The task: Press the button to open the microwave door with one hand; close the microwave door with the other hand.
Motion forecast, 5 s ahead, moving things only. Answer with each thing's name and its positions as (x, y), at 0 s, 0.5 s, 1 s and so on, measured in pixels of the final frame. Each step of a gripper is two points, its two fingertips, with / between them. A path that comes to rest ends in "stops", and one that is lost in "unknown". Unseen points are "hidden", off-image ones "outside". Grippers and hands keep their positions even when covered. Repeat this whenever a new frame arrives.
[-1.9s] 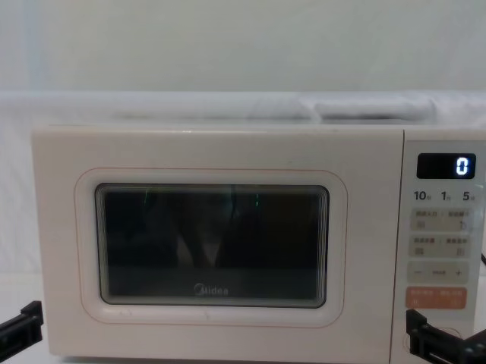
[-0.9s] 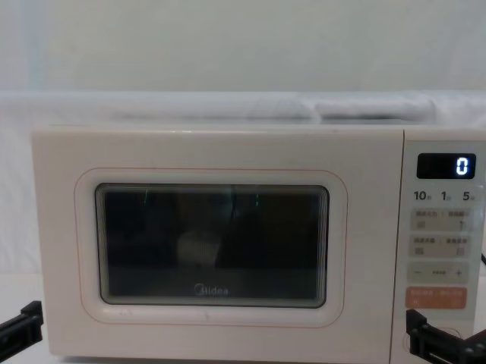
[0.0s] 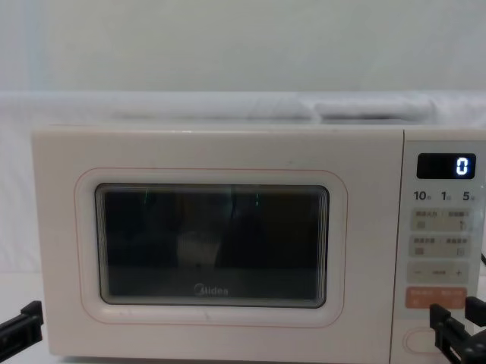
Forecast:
cream microwave door: (217, 244) (217, 244) (217, 244) (217, 244) (217, 244) (217, 244) (217, 244) (217, 244) (217, 244) (217, 245) (207, 250)
right gripper: (435, 310)/(470, 303) (453, 309)/(462, 307) (453, 309)/(462, 307) (452, 323)/(460, 322) (450, 338)/(458, 337) (443, 343)/(452, 342) (436, 340)/(445, 340) (431, 336)/(439, 335) (429, 333)/(437, 333) stops

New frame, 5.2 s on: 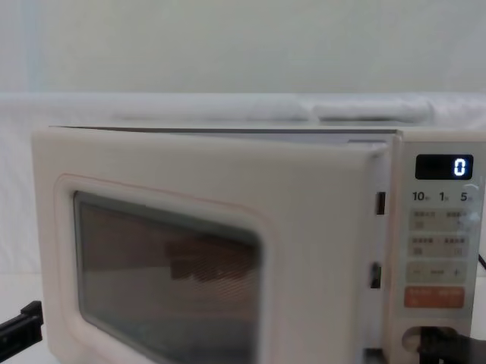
cream microwave door: (202, 253) (32, 256) (32, 254) stops
right gripper: (424, 332)/(433, 331) (441, 331)/(450, 331) (447, 328)/(460, 326) (453, 324)/(470, 322) (460, 326)/(482, 320) (459, 331)/(484, 325) (456, 333)/(484, 328) stops

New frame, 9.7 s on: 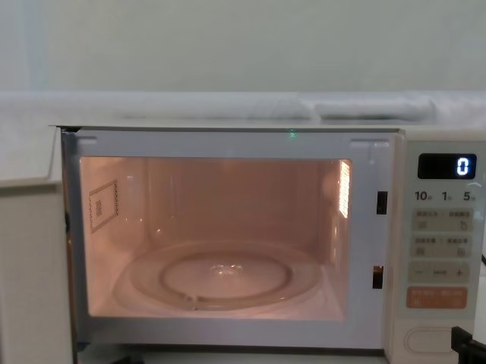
cream microwave door: (32, 252) (32, 252) (128, 255) (180, 253) (216, 250) (223, 247) (224, 246) (222, 244) stops
left gripper: outside (1, 153)/(0, 149) (56, 159)/(48, 153) (121, 156)/(112, 150) (172, 159)/(163, 154) (199, 167)/(190, 163) (218, 167)/(209, 162) (226, 165)/(216, 162) (228, 163)/(218, 159) stops

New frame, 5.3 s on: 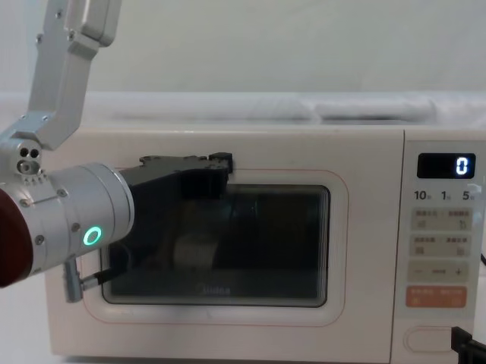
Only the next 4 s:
left gripper: (229, 162)/(219, 158) (202, 169)/(178, 164) (176, 176)/(137, 171) (143, 198)/(84, 191) (106, 236)/(28, 228) (80, 275)/(4, 267) (71, 298)/(0, 290) stops

